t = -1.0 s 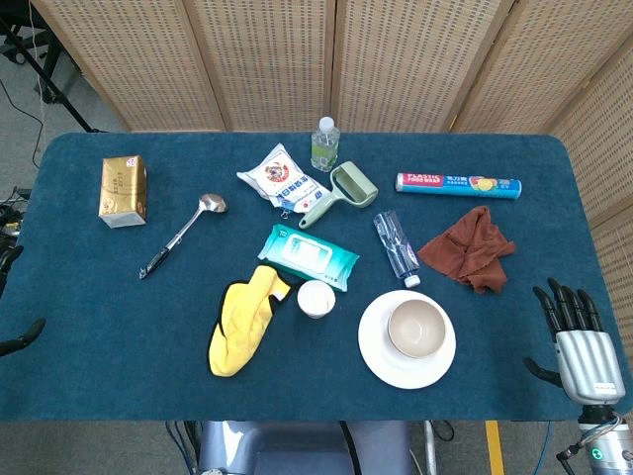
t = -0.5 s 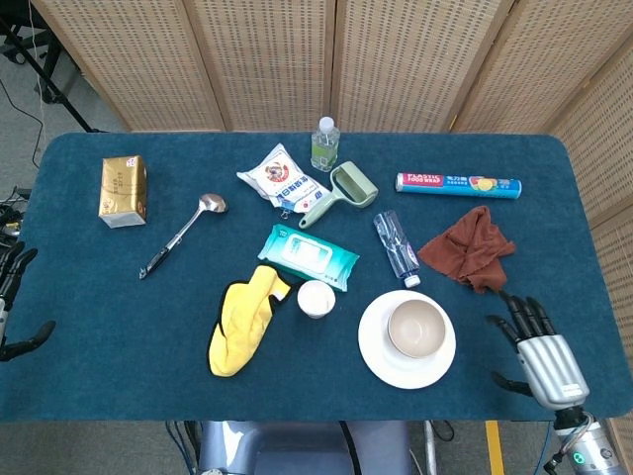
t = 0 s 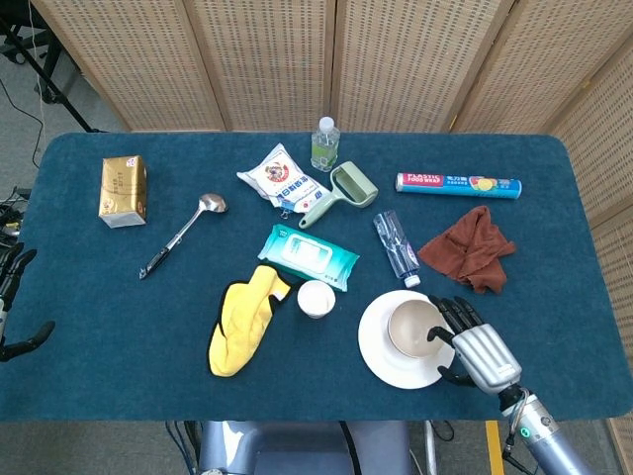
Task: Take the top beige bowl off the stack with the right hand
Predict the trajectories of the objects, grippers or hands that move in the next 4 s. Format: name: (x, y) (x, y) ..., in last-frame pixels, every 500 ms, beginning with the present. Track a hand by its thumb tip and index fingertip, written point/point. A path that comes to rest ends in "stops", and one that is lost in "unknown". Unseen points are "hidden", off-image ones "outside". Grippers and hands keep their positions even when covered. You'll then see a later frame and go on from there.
beige bowl: (416, 329) (416, 329) (416, 329) (413, 327) (417, 301) (474, 260) (492, 288) (498, 308) (497, 307)
right robot hand: (439, 368)/(429, 339) (430, 366)/(421, 345) (426, 362)/(421, 349) (423, 358)/(422, 352) (430, 334)/(429, 328) (482, 293)/(479, 286) (501, 319)/(499, 313) (502, 341)/(501, 326) (505, 358)/(493, 301)

